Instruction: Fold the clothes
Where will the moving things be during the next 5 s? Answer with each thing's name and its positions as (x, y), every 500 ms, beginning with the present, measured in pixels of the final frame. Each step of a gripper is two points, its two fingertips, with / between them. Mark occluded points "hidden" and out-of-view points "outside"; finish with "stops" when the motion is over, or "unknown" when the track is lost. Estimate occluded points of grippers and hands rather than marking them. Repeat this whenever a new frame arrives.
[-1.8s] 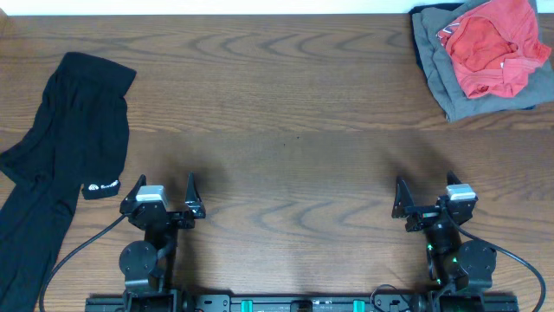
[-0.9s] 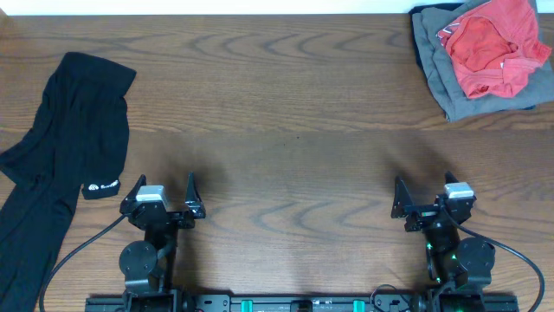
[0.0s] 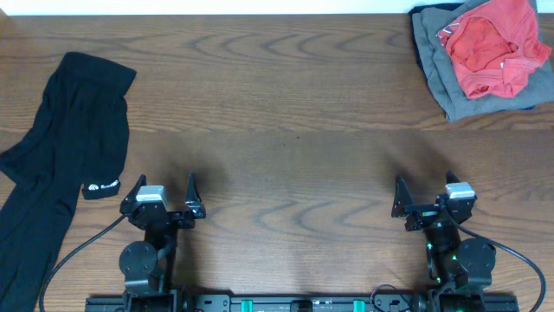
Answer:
black t-shirt: (59, 175) (59, 175) (59, 175) (59, 175) (59, 175) (59, 175) (68, 174) (116, 166) (164, 159) (210, 157) (228, 160)
robot's left gripper: (147, 177)/(191, 174) (150, 177)/(194, 175) (125, 142)/(176, 137) (111, 104)/(163, 104) (94, 140)/(133, 131) (106, 173)/(135, 165) (118, 173)/(119, 172) (164, 124)/(165, 124) (280, 110)/(281, 110) (349, 138)/(351, 139) (331, 121)/(362, 137)
robot's right gripper: (399, 176)/(444, 171) (403, 170)/(451, 164) (413, 139)/(467, 130) (391, 87)/(436, 79) (375, 98)/(413, 91) (376, 101)/(408, 96) (380, 105)/(403, 102) (384, 99)/(403, 97) (406, 100)/(428, 99) (434, 94)/(458, 95) (445, 90)/(478, 93)

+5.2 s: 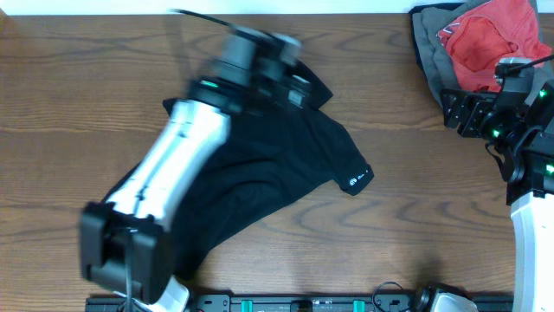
black t-shirt: (229, 161) (229, 161) (229, 161) (229, 161) (224, 155) (222, 152) (222, 152) (222, 152) (222, 152) (212, 148) (202, 145)
robot's left gripper: (262, 80)/(298, 88) (156, 88)/(193, 87) (153, 114)/(186, 113) (170, 108)/(172, 108) (162, 59)/(163, 59) (138, 22)/(177, 27) (138, 102)/(179, 98) (109, 182)/(145, 160) (95, 210)/(123, 181) (101, 184)/(103, 182) (70, 139)/(72, 136)
robot's right gripper: (441, 91)/(475, 93) (409, 97)/(442, 94) (407, 99)/(438, 96) (411, 98)/(435, 96) (402, 102)/(422, 100) (399, 94)/(424, 91) (368, 92)/(397, 84) (352, 101)/(380, 91) (354, 103)/(379, 93) (355, 104)/(377, 95) (338, 98)/(358, 90)

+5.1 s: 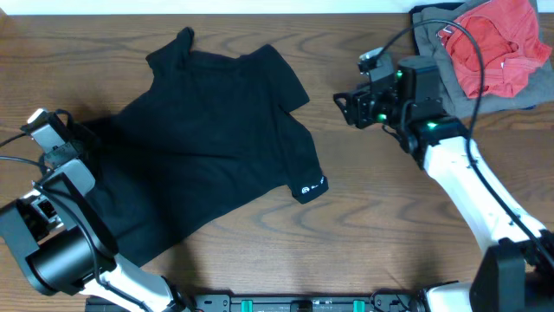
black t-shirt: (201, 145) (201, 145) (201, 145) (201, 145) (201, 145) (215, 142) (254, 132) (271, 129) stops
robot's left gripper: (67, 143)/(76, 133) (83, 158)/(111, 129) (124, 193)/(157, 166) (116, 201)/(151, 175) (115, 199)/(151, 173) (115, 199)/(151, 173) (116, 195)/(152, 170) (131, 180)/(168, 159) (133, 198)/(171, 174) (146, 244)/(172, 211) (182, 255)/(190, 221)
robot's right gripper: (333, 96)/(354, 88) (324, 80)/(346, 73) (291, 81)/(310, 73) (293, 110)/(309, 102) (301, 105)/(306, 103) (326, 93)/(326, 93) (382, 94)/(382, 94) (401, 85)/(424, 88) (417, 92)/(453, 94) (399, 136)/(431, 145) (389, 149)/(418, 160)

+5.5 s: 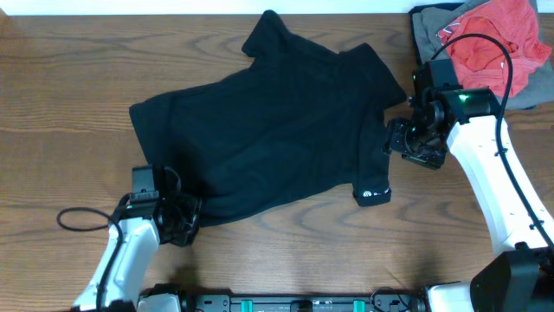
black t-shirt: (272, 128) (272, 128) (272, 128) (272, 128) (270, 130) (269, 133) (268, 134) (268, 135) (268, 136) (269, 141) (269, 150)
robot's left gripper: (196, 229)/(202, 208) (201, 217)/(202, 216) (202, 217)/(202, 216) (202, 218)/(202, 217) (191, 234)/(192, 233) (181, 230)/(181, 229) (178, 226)/(179, 225) (177, 226)/(178, 226) (177, 224)/(178, 224) (176, 233)/(177, 233) (176, 229)/(177, 228)
robot's right gripper: (384, 149)/(413, 159) (387, 170)/(408, 177) (374, 191)/(391, 196) (377, 198)/(377, 198) (414, 178)/(414, 178) (373, 184)/(395, 187) (357, 204)/(371, 204) (360, 205)/(384, 207) (381, 209)/(381, 209) (388, 198)/(388, 198) (401, 192)/(401, 192)

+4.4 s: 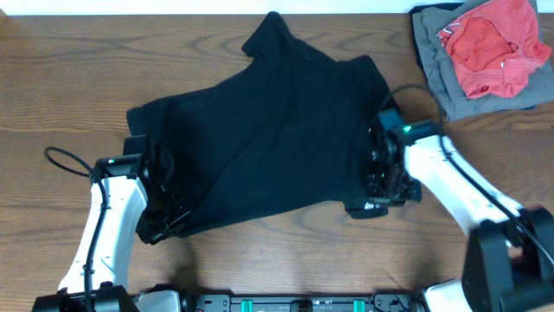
black t-shirt: (268, 138) (271, 152) (263, 142) (265, 137) stops
robot's left gripper: (177, 233)/(178, 233) (176, 234)/(177, 233) (168, 207)/(169, 207) (165, 182)/(166, 181) (159, 177)/(159, 176) (141, 188)/(170, 168) (120, 124)/(158, 106) (123, 128)/(155, 112) (135, 118)/(145, 115) (142, 124)/(142, 124) (142, 125)/(143, 125)
robot's right gripper: (385, 204)/(385, 204) (405, 204)/(405, 204) (371, 145)/(371, 145) (355, 117)/(355, 117) (351, 112)/(351, 112) (334, 103)/(370, 96) (329, 58)/(367, 44) (319, 60)/(348, 46) (318, 53)/(337, 43) (297, 48)/(314, 40) (289, 54)/(294, 52)

